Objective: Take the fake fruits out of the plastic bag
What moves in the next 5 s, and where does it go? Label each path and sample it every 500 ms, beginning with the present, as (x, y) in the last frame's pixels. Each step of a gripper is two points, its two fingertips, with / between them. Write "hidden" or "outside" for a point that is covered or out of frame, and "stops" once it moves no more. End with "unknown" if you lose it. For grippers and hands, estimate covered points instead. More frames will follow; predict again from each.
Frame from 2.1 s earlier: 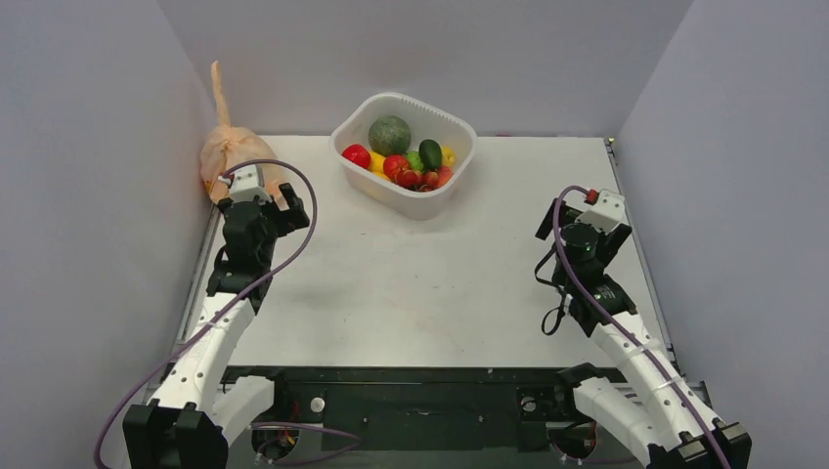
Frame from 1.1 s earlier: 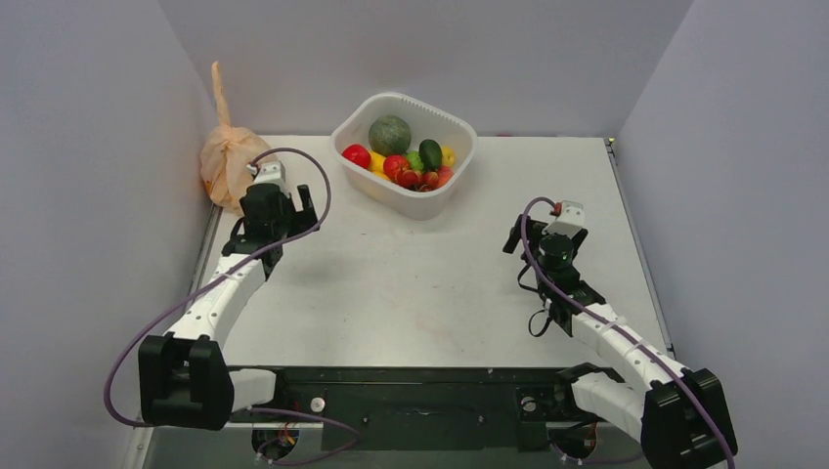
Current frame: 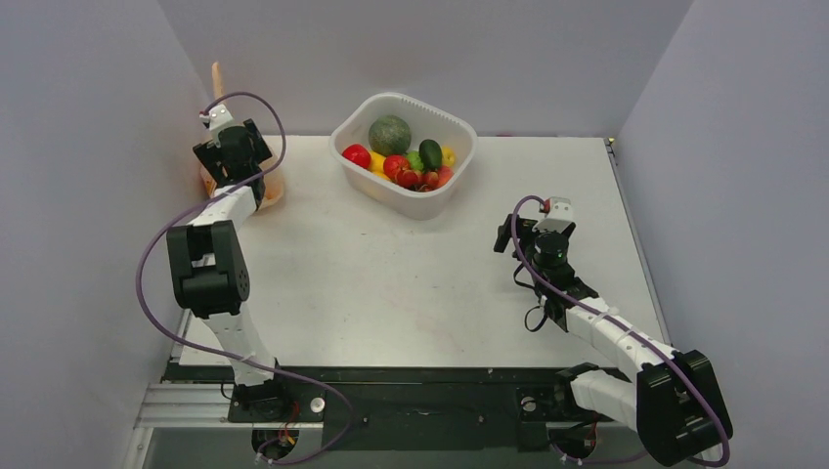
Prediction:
peach plastic bag with banana print: (241, 170) (242, 171) (256, 190) (318, 232) (374, 267) (387, 275) (383, 275) (382, 278) (386, 281) (393, 284) (400, 286)
robot's left gripper: (216, 162)/(250, 145) (240, 162)/(245, 159) (272, 194)/(273, 193) (320, 233)/(322, 232) (385, 270)/(387, 269) (374, 260)/(391, 261) (371, 228)/(390, 241) (372, 239)/(389, 257) (388, 255)/(391, 258) (400, 260)/(401, 262) (402, 255)/(404, 257)
robot's right gripper: (501, 227)/(539, 232) (500, 228)/(539, 232) (500, 227)/(539, 231) (500, 226)/(539, 230) (500, 226)/(539, 230) (499, 227)/(538, 231) (493, 232)/(532, 233) (490, 233)/(528, 233) (469, 246)/(508, 243) (435, 235)/(458, 243) (411, 252)/(425, 258)

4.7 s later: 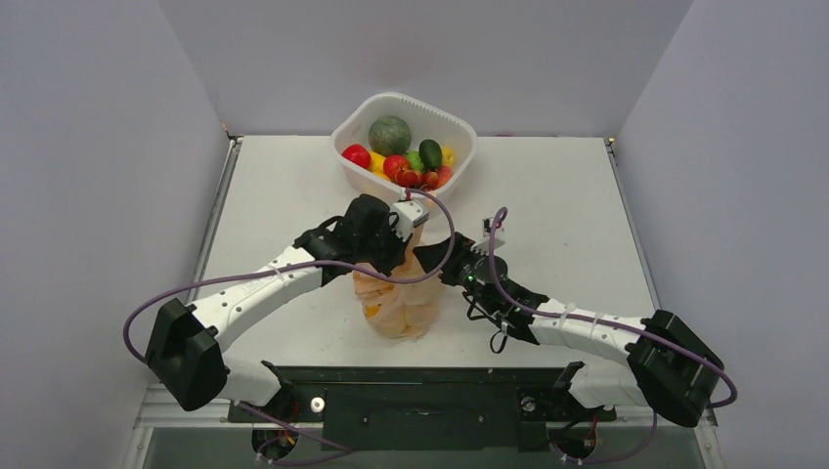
peach plastic bag with banana print: (398, 285) (402, 286) (404, 279) (407, 272) (397, 269) (388, 266) (383, 264) (383, 264) (389, 268) (384, 273) (380, 276)
robot's left gripper: (402, 258)/(404, 260) (401, 257)/(403, 259) (392, 243)/(393, 244) (359, 221)/(362, 222) (355, 220)/(357, 221) (352, 221)/(355, 222) (353, 217)/(355, 218) (352, 217)/(354, 218) (351, 225)/(354, 225) (328, 262)/(340, 262) (359, 245)/(375, 252)
robot's right gripper: (416, 249)/(433, 255) (408, 253)/(417, 257) (417, 251)/(419, 251) (442, 249)/(444, 250) (430, 254)/(444, 253) (384, 270)/(411, 262) (394, 259)/(406, 256) (401, 254)/(408, 253) (423, 260)/(425, 259) (411, 265)/(413, 264) (408, 269)/(410, 269)

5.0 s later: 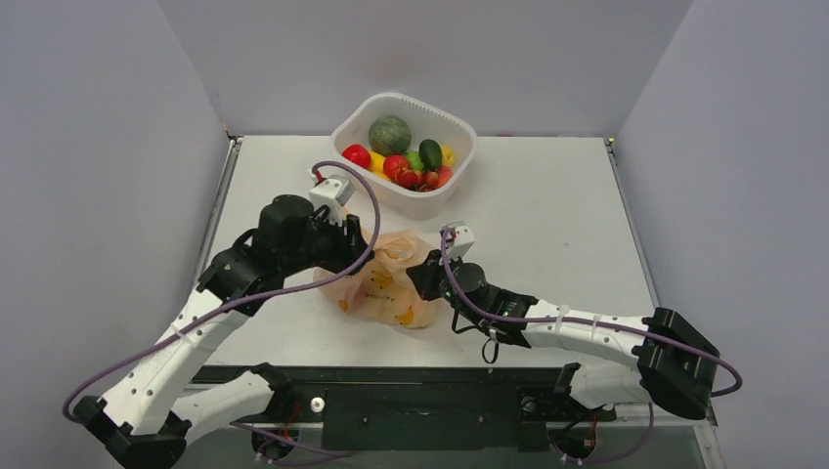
peach plastic bag with banana print: (380, 276) (381, 281) (382, 284) (384, 288) (388, 289) (392, 287) (394, 286) (392, 288) (393, 287) (393, 284) (394, 265)
robot's left gripper: (356, 246)/(372, 252) (368, 242)/(387, 253) (368, 250)/(386, 262) (363, 254)/(365, 255) (338, 261)/(340, 261) (342, 258)/(343, 258) (355, 265)/(356, 264) (356, 269)/(357, 268) (357, 271)/(358, 270) (356, 269)/(357, 269) (335, 226)/(336, 226)
robot's right gripper: (408, 269)/(410, 269) (411, 273)/(413, 272) (408, 273)/(410, 272) (418, 274)/(420, 274) (438, 282)/(440, 282) (451, 281)/(454, 280) (415, 263)/(439, 250) (394, 273)/(423, 252) (393, 286)/(420, 265) (412, 270)/(430, 261) (455, 219)/(459, 219)

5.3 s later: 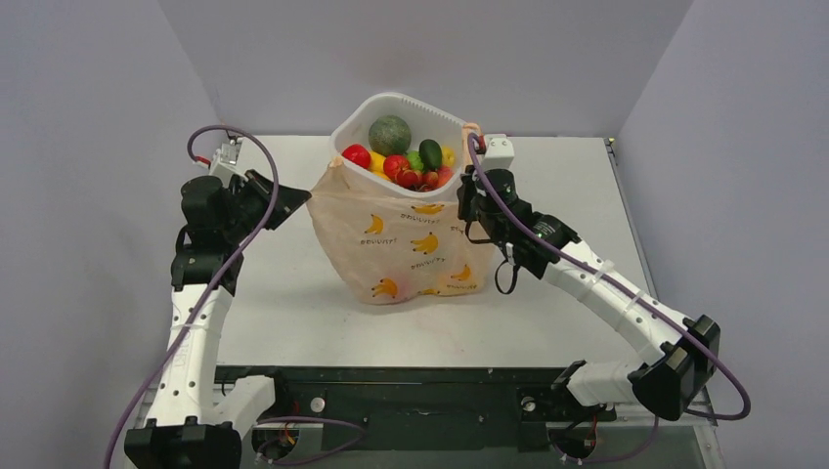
peach plastic bag with banana print: (399, 238) (394, 251) (400, 271) (402, 272) (403, 275) (401, 278) (391, 270) (370, 265) (350, 273) (360, 281) (362, 281)
red fake apple: hidden hidden (384, 277) (382, 280) (383, 283) hidden hidden (359, 280) hidden hidden hidden
yellow-green fake starfruit: hidden hidden (401, 272) (400, 271) (402, 273) hidden hidden (372, 264) hidden hidden hidden
orange-yellow fake mango: hidden hidden (426, 270) (427, 267) (428, 266) (430, 265) (415, 266) (402, 267) hidden hidden hidden
dark green fake avocado: hidden (414, 242) (430, 258) (431, 258) hidden hidden hidden hidden hidden hidden hidden
robot's left gripper: (307, 193)/(308, 192) (311, 232)/(312, 232) (305, 249)/(317, 246) (378, 250)/(390, 252) (372, 276)/(385, 279) (392, 252)/(414, 260) (391, 253)/(399, 256) (279, 216)/(282, 215) (292, 237)/(294, 237) (316, 239)/(318, 239) (317, 238)/(319, 238)
robot's right gripper: (457, 192)/(460, 192) (440, 214)/(443, 213) (449, 251)/(463, 248) (440, 279)/(468, 287) (421, 276)/(443, 287) (422, 283)/(424, 284) (423, 290)/(425, 291) (435, 276)/(437, 276) (433, 276)/(435, 276) (432, 257)/(463, 245) (394, 225)/(423, 206)

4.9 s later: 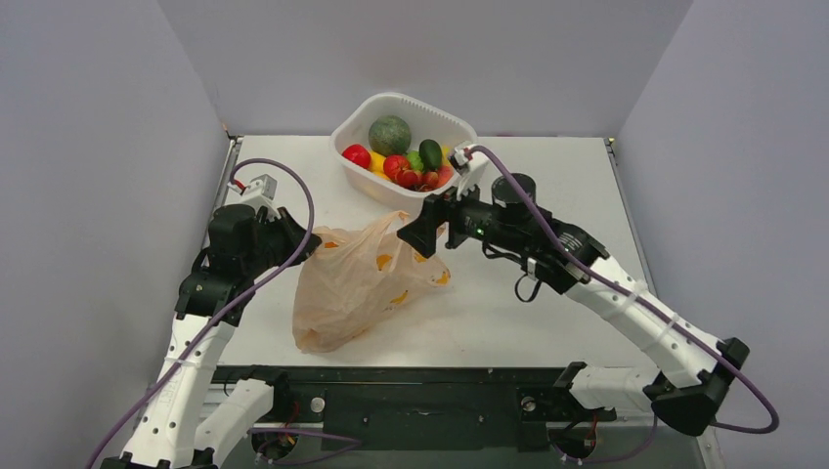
peach plastic bag with banana print: (363, 281) (360, 282) (350, 262) (348, 265) (347, 274) (346, 276) (347, 277) (347, 279) (347, 280) (347, 278) (363, 275)
orange-yellow fake mango: hidden hidden hidden hidden hidden hidden hidden hidden hidden (366, 262) (381, 254)
robot's left gripper: (317, 238)/(319, 238) (319, 237)/(321, 236) (328, 202)/(329, 201) (324, 225)/(325, 224) (300, 231)/(312, 225) (287, 284)/(304, 275) (306, 290)/(320, 284) (316, 293)/(318, 292) (318, 294)/(320, 293) (289, 286)/(291, 285) (306, 297)/(307, 296)
robot's right gripper: (399, 231)/(428, 211) (383, 234)/(387, 231) (353, 293)/(355, 290) (351, 352)/(356, 344) (350, 363)/(374, 329) (365, 287)/(404, 281) (335, 291)/(374, 285) (320, 302)/(361, 290) (313, 298)/(338, 291) (418, 261)/(422, 261) (469, 213)/(472, 213)

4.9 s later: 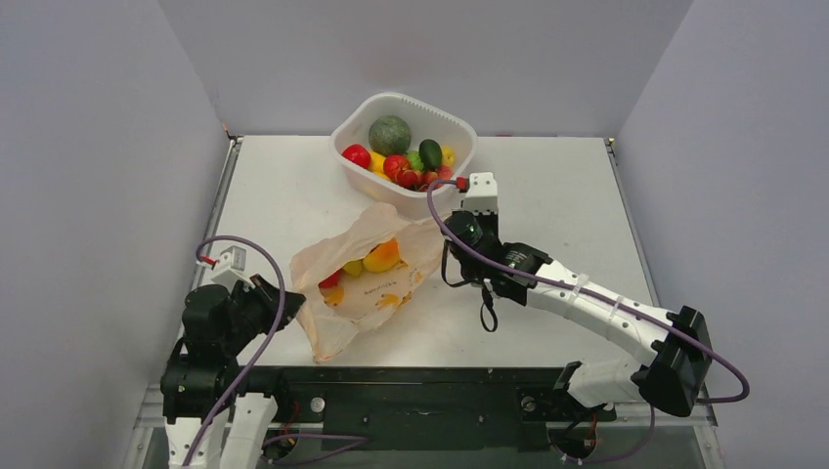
red fake apple: (329, 276) hidden hidden hidden hidden hidden (327, 264) (321, 260) stops
robot's left gripper: (302, 295)/(304, 295) (323, 303)/(325, 302) (316, 306)/(318, 305) (313, 302)/(315, 302) (316, 303)/(318, 303) (313, 302)/(315, 302) (314, 302)/(316, 301) (315, 300)/(317, 300) (313, 299)/(315, 299) (315, 289)/(317, 289) (307, 283)/(309, 282)
robot's right gripper: (475, 219)/(478, 218) (443, 230)/(476, 222) (393, 262)/(424, 249) (344, 276)/(365, 266) (341, 274)/(367, 261) (337, 278)/(365, 261) (331, 267)/(353, 249) (338, 251)/(350, 242) (340, 258)/(351, 250) (351, 270)/(364, 262) (355, 263)/(369, 254)

